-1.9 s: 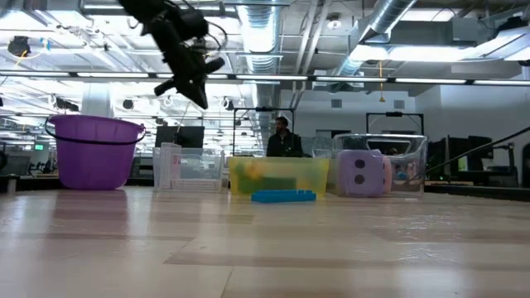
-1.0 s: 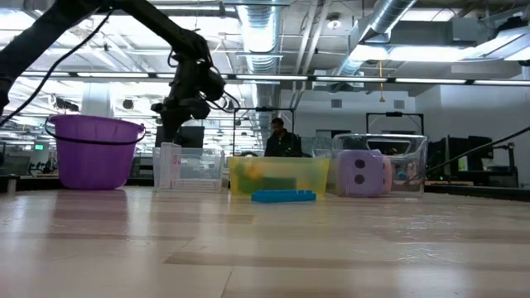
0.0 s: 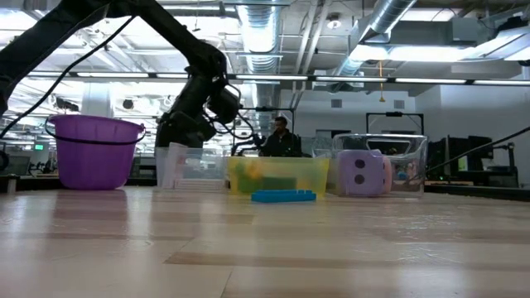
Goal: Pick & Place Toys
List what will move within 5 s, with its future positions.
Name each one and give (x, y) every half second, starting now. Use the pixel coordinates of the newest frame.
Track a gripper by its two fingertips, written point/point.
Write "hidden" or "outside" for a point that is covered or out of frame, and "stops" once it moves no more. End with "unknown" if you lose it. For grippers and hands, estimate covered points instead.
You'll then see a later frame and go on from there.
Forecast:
pale pink flat toy: (174, 166) (186, 166) (191, 171) (192, 172) (197, 175) stops
robot's left gripper: (155, 158)/(155, 158) (168, 164)/(168, 164) (166, 161)/(166, 161) (209, 110)/(209, 110) (249, 42)/(249, 42) (258, 34)/(259, 33) (276, 17)/(280, 2) (278, 85)/(287, 72) (275, 120)/(287, 110) (280, 162)/(295, 159) (272, 188)/(289, 189)

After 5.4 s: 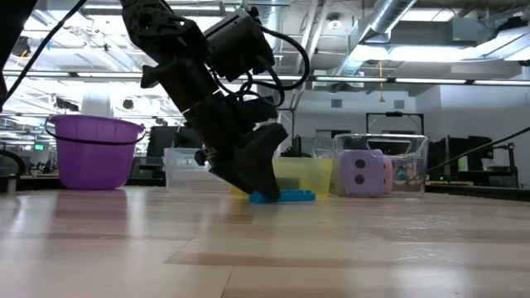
blue toy block: (282, 196) (282, 196) (282, 196) (284, 152) (288, 113) (285, 99) (276, 104) (288, 106) (300, 122) (296, 139) (294, 141)
robot's left gripper: (260, 195)/(278, 197) (252, 205)/(264, 207) (255, 204)/(266, 206) (265, 165)/(276, 163) (273, 117)/(285, 110) (275, 103)/(286, 96) (269, 110)/(279, 101) (283, 102)/(289, 90) (298, 130)/(304, 119) (295, 145)/(301, 135) (293, 146)/(300, 135)

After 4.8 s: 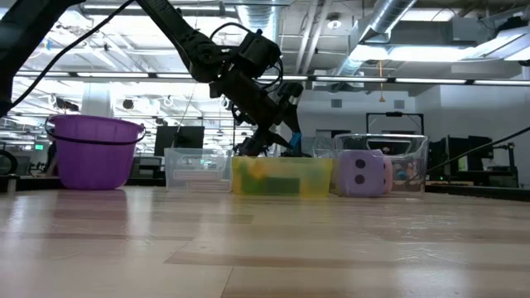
blue toy block: (294, 141) (294, 141) (296, 141) (305, 154) (311, 175) stops
robot's left gripper: (293, 146)/(300, 135) (293, 146)/(301, 134) (294, 144)/(301, 132) (294, 145)/(302, 130) (297, 137)/(305, 122) (311, 89)/(316, 72) (300, 45)/(303, 39) (227, 25)/(227, 25) (164, 22)/(164, 22) (146, 56)/(146, 56) (140, 73)/(140, 73)

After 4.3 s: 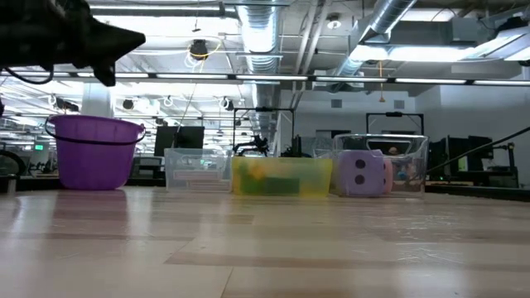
robot's left gripper: (146, 37)/(146, 37) (142, 67)/(142, 67) (134, 75)/(134, 75) (139, 82)/(138, 81) stops
robot's right gripper: outside outside outside outside outside outside outside (396, 53)/(396, 53) (416, 52)/(416, 52) (418, 75)/(418, 75) (414, 83)/(414, 83)

